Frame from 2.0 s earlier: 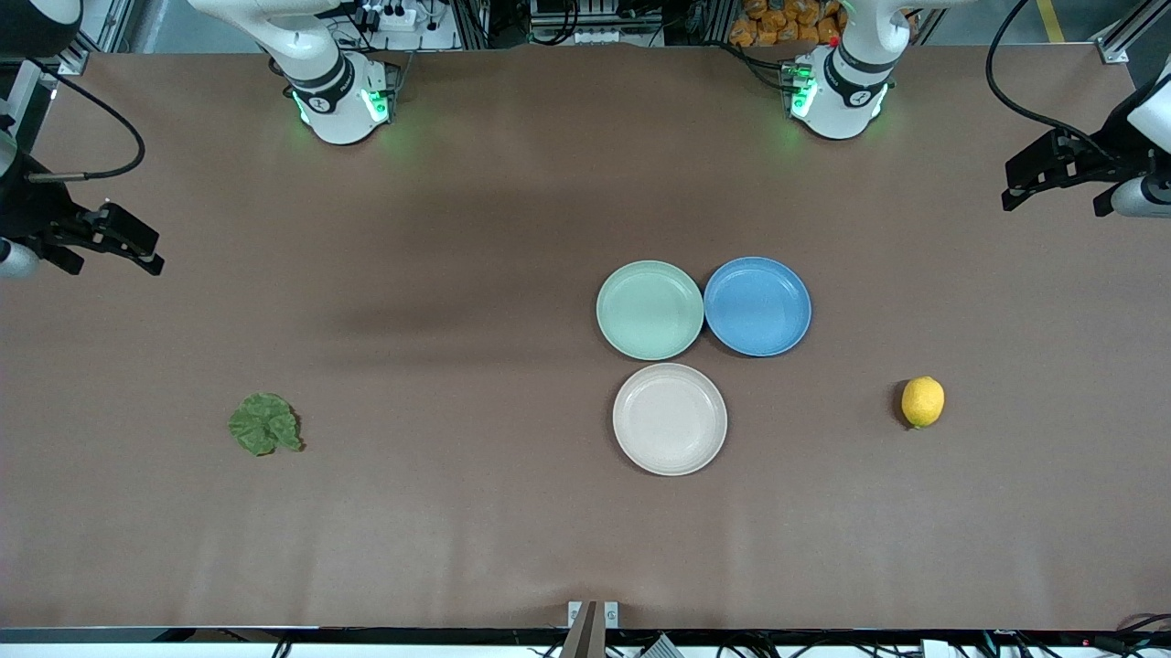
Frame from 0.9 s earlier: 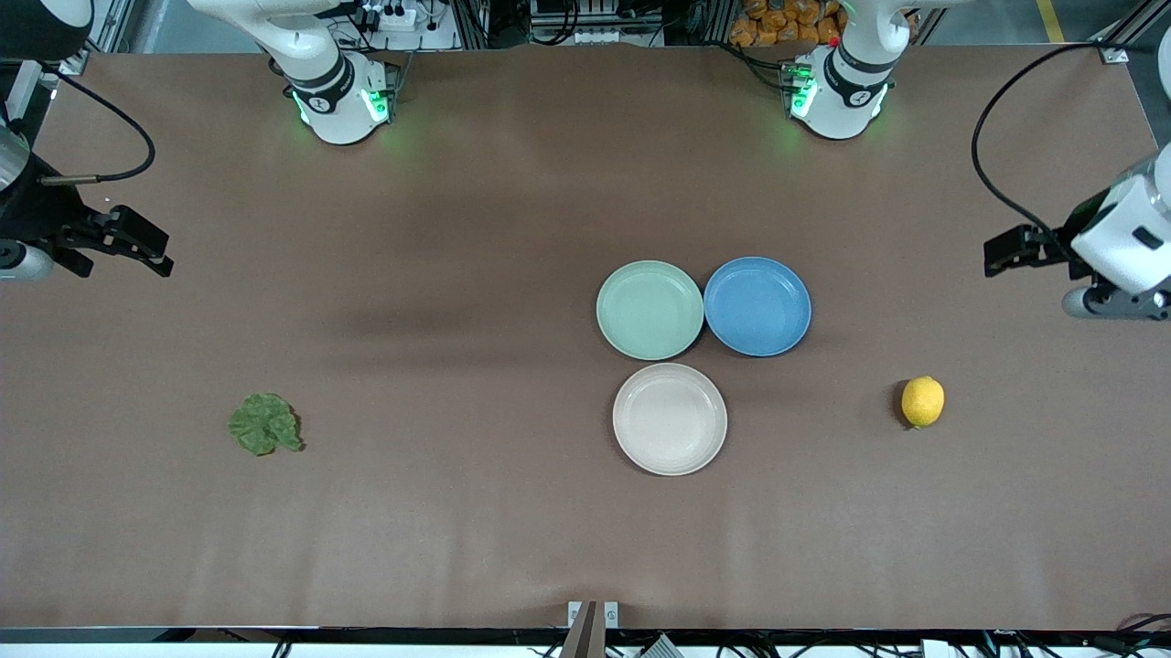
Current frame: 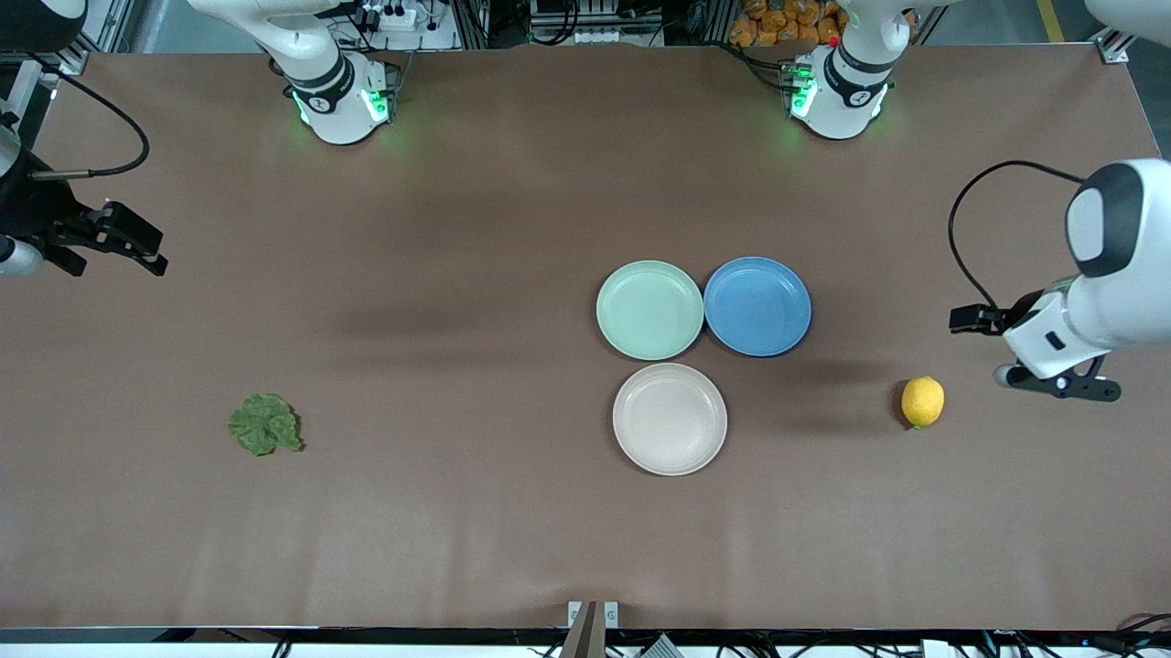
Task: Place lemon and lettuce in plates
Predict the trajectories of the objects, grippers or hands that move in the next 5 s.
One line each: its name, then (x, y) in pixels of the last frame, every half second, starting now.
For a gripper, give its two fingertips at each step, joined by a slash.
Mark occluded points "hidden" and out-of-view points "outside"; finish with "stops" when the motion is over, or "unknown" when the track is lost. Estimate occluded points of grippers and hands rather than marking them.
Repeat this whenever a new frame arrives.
yellow lemon: (922, 402) (922, 402) (922, 402) (922, 402) (922, 402) (923, 403) (921, 411) (888, 439) (815, 439) (745, 438) (695, 437)
robot's left gripper: (956, 328)/(1018, 337) (940, 356)/(998, 368) (921, 371)/(975, 384) (910, 377)/(962, 393) (905, 376)/(955, 391) (903, 389)/(953, 404) (907, 398)/(941, 409) (871, 430)/(903, 435) (800, 435)/(831, 432) (715, 434)/(746, 427) (667, 434)/(698, 426)
robot's right gripper: (87, 269)/(161, 269) (88, 268)/(162, 268) (90, 263)/(164, 263) (83, 260)/(158, 260) (83, 259)/(158, 258) (91, 255)/(164, 255) (151, 293)/(216, 292) (184, 349)/(240, 350) (214, 391)/(266, 393) (235, 411)/(280, 413) (253, 414)/(290, 417)

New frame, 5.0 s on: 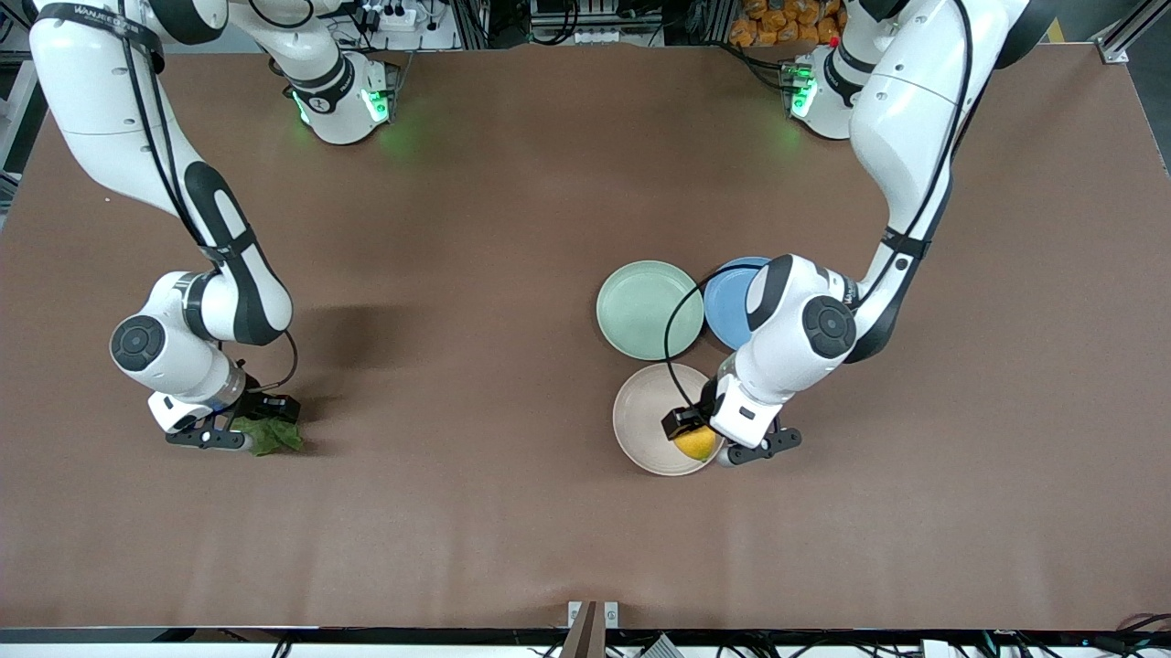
yellow lemon: (695, 437) (677, 437) stops
green lettuce leaf: (265, 424) (264, 428) (271, 432) (305, 421) (448, 388) (513, 368) (579, 348) (642, 329) stops
robot's left gripper: (668, 435)/(699, 426) (658, 423)/(697, 413) (671, 433)/(714, 420) (754, 452)/(800, 433) (819, 452)/(868, 429) (897, 402)/(949, 383) (903, 328)/(957, 313) (921, 324)/(979, 313) (963, 290)/(1033, 287) (965, 233)/(1042, 233) (959, 211)/(1040, 214)
robot's right gripper: (253, 414)/(290, 417) (270, 421)/(273, 421) (266, 420)/(268, 420) (315, 407)/(316, 408) (460, 373)/(462, 374) (578, 313)/(580, 314) (640, 303)/(642, 304) (633, 310)/(659, 319) (575, 285)/(629, 302) (421, 269)/(489, 278) (246, 242)/(328, 240)

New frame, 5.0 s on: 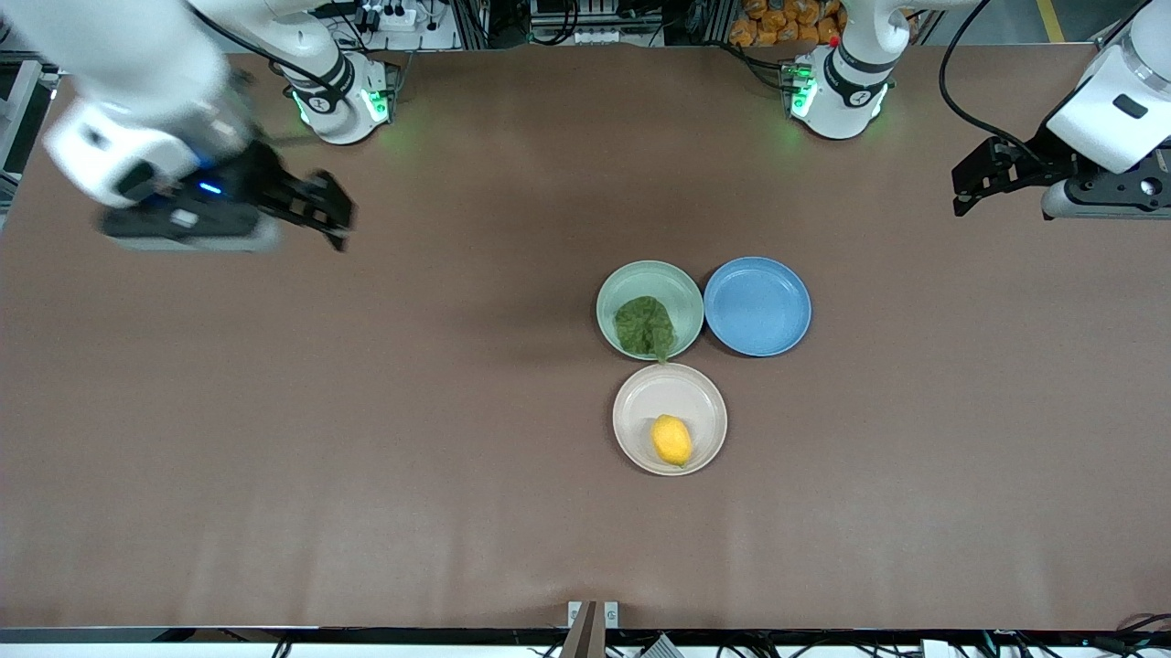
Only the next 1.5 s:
robot's right gripper: (250, 242)/(331, 241) (75, 219)/(159, 210) (96, 247)/(170, 244) (88, 235)/(164, 232)

